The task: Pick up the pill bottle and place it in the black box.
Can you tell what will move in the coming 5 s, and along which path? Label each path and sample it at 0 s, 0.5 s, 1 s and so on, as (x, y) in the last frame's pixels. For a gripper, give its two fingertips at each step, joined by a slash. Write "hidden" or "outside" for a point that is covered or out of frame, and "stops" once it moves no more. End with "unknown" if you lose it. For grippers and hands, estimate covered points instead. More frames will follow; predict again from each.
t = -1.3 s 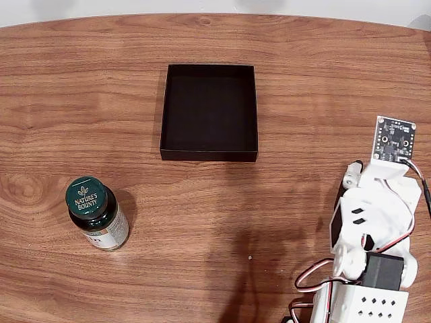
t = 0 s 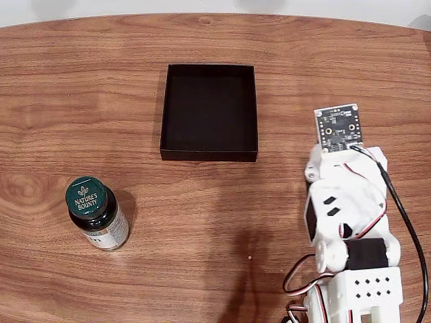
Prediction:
gripper: (420, 34)/(420, 34) (349, 34)/(349, 34) (256, 49)/(256, 49) (216, 61)/(216, 61) (161, 105)/(161, 105) (172, 127)/(116, 191) (183, 140)/(118, 226) (196, 97)/(127, 165) (189, 98)/(122, 156) (163, 113)/(98, 176) (143, 83)/(77, 140)

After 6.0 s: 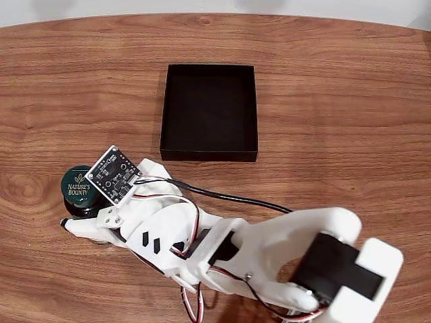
green-capped pill bottle: (92, 205) (80, 205) (78, 179) (119, 107) (212, 48) (230, 65) (219, 92) (212, 107) (208, 109) stops
gripper: (101, 88)/(46, 135) (91, 105)/(46, 145) (98, 98)/(48, 141) (227, 19)/(160, 50) (339, 5)/(275, 8) (335, 22)/(280, 23) (313, 43)/(261, 47) (294, 52)/(243, 60) (286, 57)/(237, 65) (287, 62)/(223, 72) (295, 64)/(209, 77)

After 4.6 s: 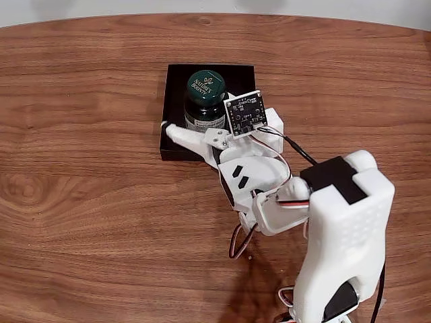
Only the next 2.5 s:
gripper: (287, 63)/(210, 76) (297, 62)/(210, 75) (333, 59)/(237, 69) (345, 37)/(248, 43) (356, 23)/(277, 28) (384, 25)/(371, 24)

